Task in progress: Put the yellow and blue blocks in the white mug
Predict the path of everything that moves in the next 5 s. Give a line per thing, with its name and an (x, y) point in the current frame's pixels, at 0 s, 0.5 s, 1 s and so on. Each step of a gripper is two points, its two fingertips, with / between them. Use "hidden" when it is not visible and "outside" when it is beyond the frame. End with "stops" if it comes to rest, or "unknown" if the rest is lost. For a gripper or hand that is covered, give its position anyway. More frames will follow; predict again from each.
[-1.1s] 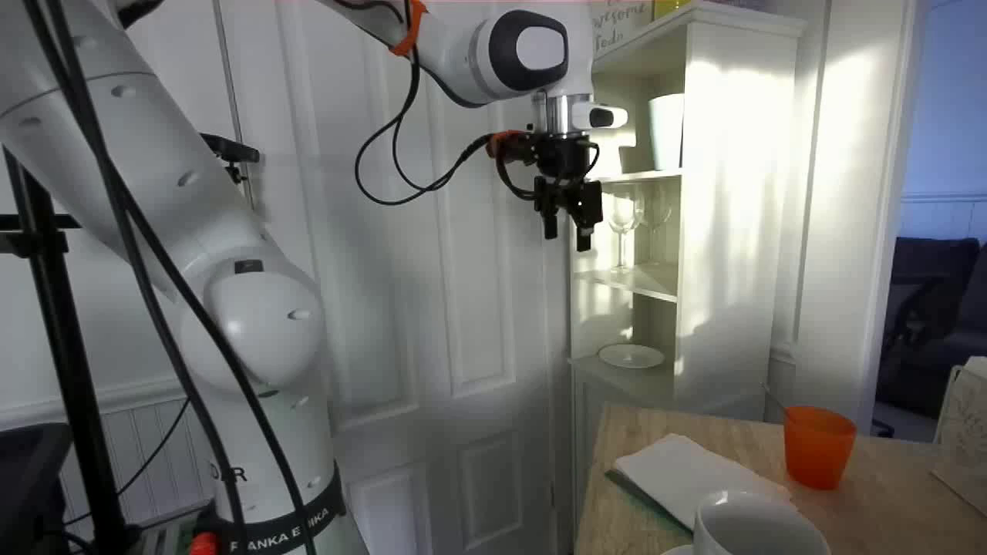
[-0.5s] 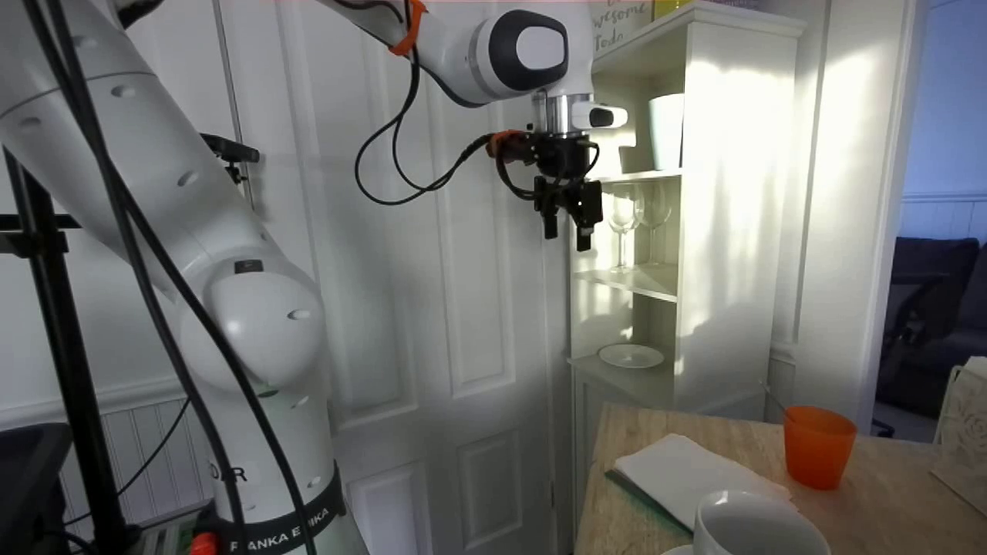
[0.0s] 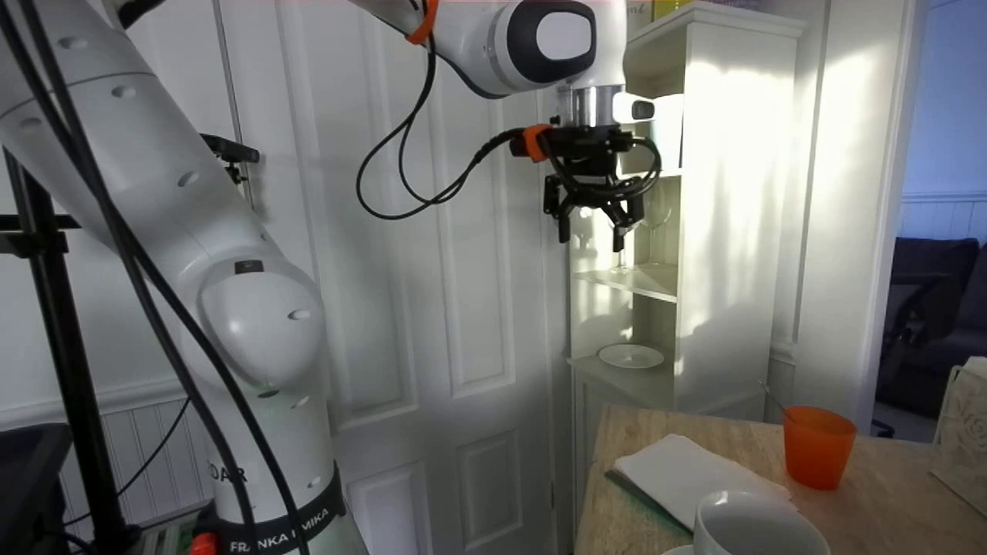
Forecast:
gripper: (618, 250)/(569, 242) (674, 284)/(605, 278) (708, 340)/(632, 338) (707, 338)/(631, 336) (713, 340)/(637, 338) (799, 387)/(708, 379) (895, 475)/(782, 441) (980, 544)/(838, 491) outside/(839, 532) outside outside

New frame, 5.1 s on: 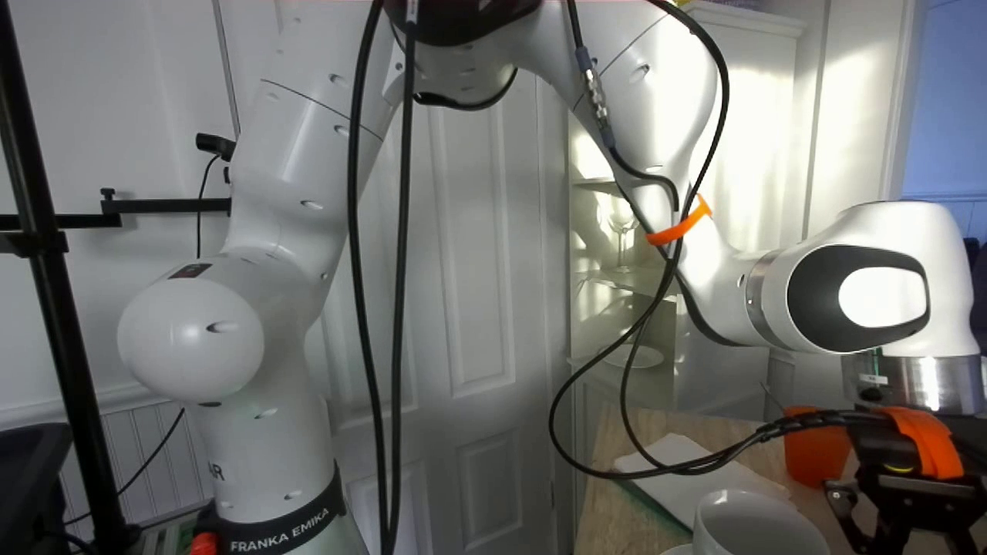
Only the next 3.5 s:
stacked blue and yellow blocks: hidden hidden hidden (861, 499) (782, 493) hidden hidden hidden
gripper: outside outside outside/(887, 553) (892, 502)/(833, 481) (811, 497)/(760, 474) (786, 525)/(739, 501) (793, 533)/(732, 503) (832, 488)/(713, 443)

